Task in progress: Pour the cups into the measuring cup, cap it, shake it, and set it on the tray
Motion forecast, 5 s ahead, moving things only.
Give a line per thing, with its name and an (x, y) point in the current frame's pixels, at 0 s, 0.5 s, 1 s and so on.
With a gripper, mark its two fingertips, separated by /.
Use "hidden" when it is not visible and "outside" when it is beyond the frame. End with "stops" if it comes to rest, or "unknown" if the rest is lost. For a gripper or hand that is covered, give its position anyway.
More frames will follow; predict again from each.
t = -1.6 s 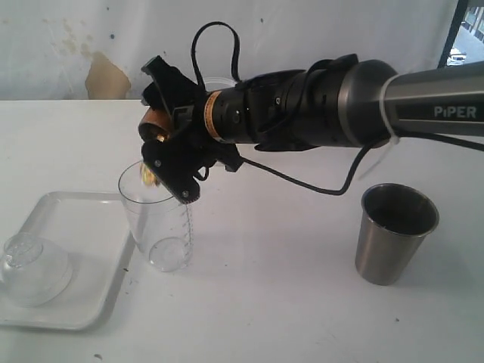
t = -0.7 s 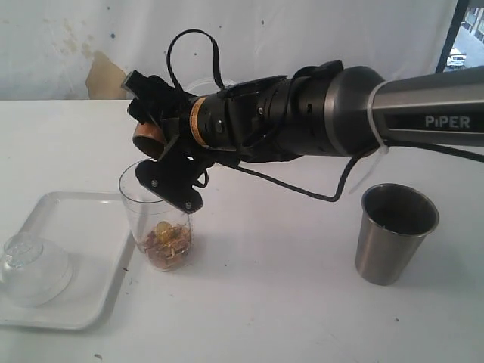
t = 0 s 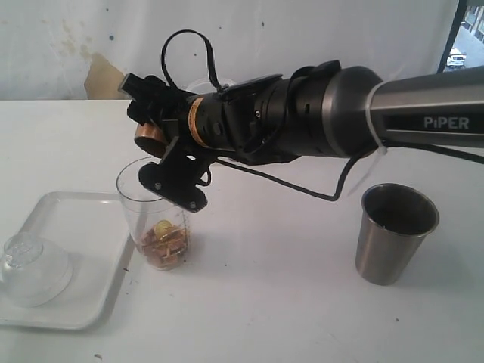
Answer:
brown wooden cup: (154, 134) (119, 102) (85, 70) hidden (422, 36) (392, 118) (347, 92) (290, 98) (307, 99) (361, 98) (356, 128)
robot's right gripper: (181, 136)/(135, 109) (174, 126)/(130, 91) (95, 109)/(76, 31) outside (381, 59)/(421, 46) (364, 124)/(397, 110) (323, 87)/(352, 77) (263, 112)/(292, 99) (280, 104)/(310, 90) (339, 118)/(364, 103) (327, 140)/(349, 124)

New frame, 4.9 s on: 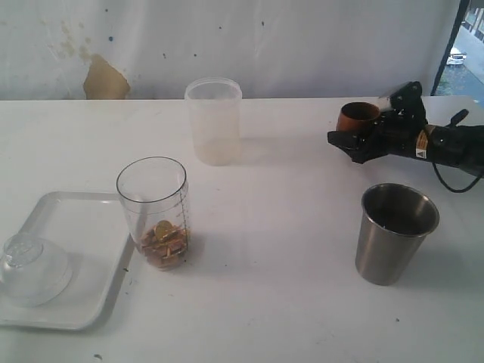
brown wooden cup: (358, 126) (347, 133) (336, 140) (332, 144) (332, 147) (331, 149) stops
robot's right gripper: (331, 137)/(353, 120) (311, 152)/(332, 134) (307, 154)/(325, 134) (307, 155)/(326, 137) (306, 151)/(328, 133) (310, 99)/(335, 79) (285, 24)/(316, 29) (234, 64)/(264, 68) (234, 90)/(265, 90) (218, 88)/(245, 88) (216, 95)/(241, 96)

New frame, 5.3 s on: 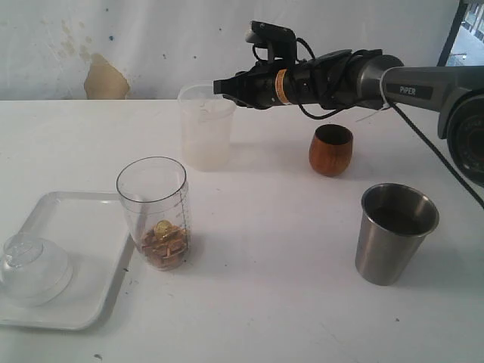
translucent plastic cup: (206, 126) (227, 116) (245, 116) (256, 142) (262, 162) (263, 168) stops
robot's right gripper: (222, 95)/(231, 95) (218, 65)/(219, 65) (284, 71)/(286, 71) (285, 106)/(286, 105) (286, 126)/(287, 126) (265, 121)/(302, 102) (271, 8)/outside (346, 63)/(405, 45) (353, 180)/(431, 147) (379, 250)/(457, 221) (387, 246)/(468, 220)

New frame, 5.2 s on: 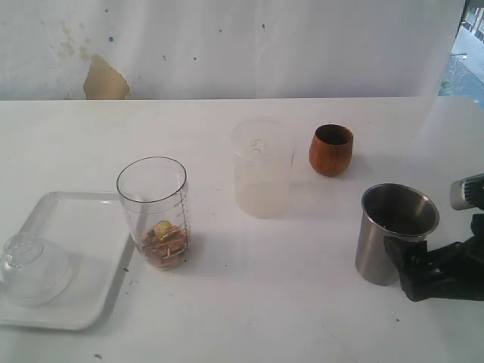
robot's right gripper: (386, 242)/(467, 218) (399, 101)/outside (369, 120)/(459, 85) (359, 125)/(448, 81) (387, 190)/(478, 148) (407, 238)/outside (378, 256)/(457, 226) (364, 260)/(437, 232) (367, 270)/(439, 246) (353, 257)/(422, 233) (352, 251)/(420, 231)

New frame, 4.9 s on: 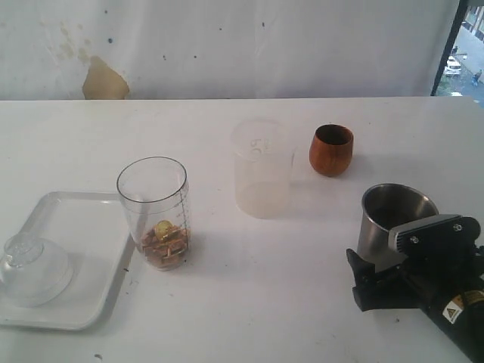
stainless steel cup: (394, 233) (394, 233) (394, 233) (387, 225) (377, 224) (315, 164) (254, 104) (197, 85) (187, 89) (182, 93) (180, 96)
robot's right gripper: (351, 254)/(419, 231) (349, 231)/(418, 217) (349, 230)/(419, 217) (340, 214)/(407, 202) (339, 216)/(389, 202) (283, 144)/(331, 117) (226, 73)/(274, 47) (164, 88)/(208, 59) (154, 103)/(191, 67) (158, 110)/(190, 67) (161, 119)/(186, 69)

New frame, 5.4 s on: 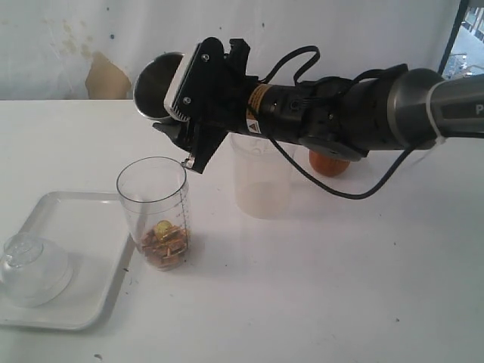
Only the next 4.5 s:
stainless steel cup: (179, 98) (182, 102) (184, 105) (186, 107) (186, 109) (185, 110) (169, 95) (173, 98) (175, 95) (176, 88)
robot's right gripper: (157, 123)/(178, 70) (166, 107)/(190, 56) (167, 134)/(182, 80) (169, 136)/(179, 80) (171, 138)/(177, 81) (172, 138)/(174, 80) (159, 124)/(159, 65) (168, 126)/(164, 69) (169, 118)/(162, 59) (173, 115)/(164, 56)

